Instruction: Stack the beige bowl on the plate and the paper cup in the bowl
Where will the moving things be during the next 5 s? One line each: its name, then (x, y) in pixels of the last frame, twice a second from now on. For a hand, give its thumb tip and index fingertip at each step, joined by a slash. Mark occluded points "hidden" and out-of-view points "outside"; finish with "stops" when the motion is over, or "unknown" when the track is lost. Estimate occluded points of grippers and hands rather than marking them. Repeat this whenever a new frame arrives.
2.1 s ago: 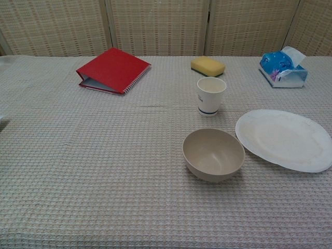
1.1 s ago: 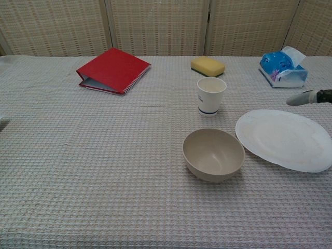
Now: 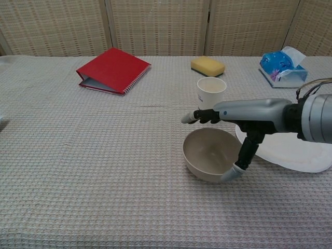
beige bowl: (214, 155) (214, 155) (213, 152) (250, 114) (305, 105) (306, 124) (298, 130) stops
right robot hand: (221, 179)/(182, 121) (218, 182)/(181, 126) (215, 174)/(184, 127) (255, 136)/(218, 87) (313, 123)/(273, 79) (314, 143)/(277, 99) (309, 136)/(273, 86) (304, 105)/(272, 52) (258, 95)/(235, 46) (225, 90)/(206, 48) (212, 102)/(196, 66)

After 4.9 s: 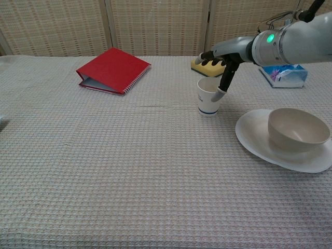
white paper cup: (211, 96) (211, 96) (213, 96) (224, 79) (276, 53) (321, 85) (314, 110) (306, 115) (303, 118) (302, 122) (301, 124)
right robot hand: (212, 100)/(196, 63) (213, 109)/(199, 81) (210, 103)/(203, 80) (222, 86)/(214, 61) (281, 58)/(265, 32) (331, 88)/(307, 67) (324, 114)/(299, 96) (312, 120)/(290, 103) (313, 118)/(288, 97) (324, 109)/(290, 76) (331, 70)/(312, 30)

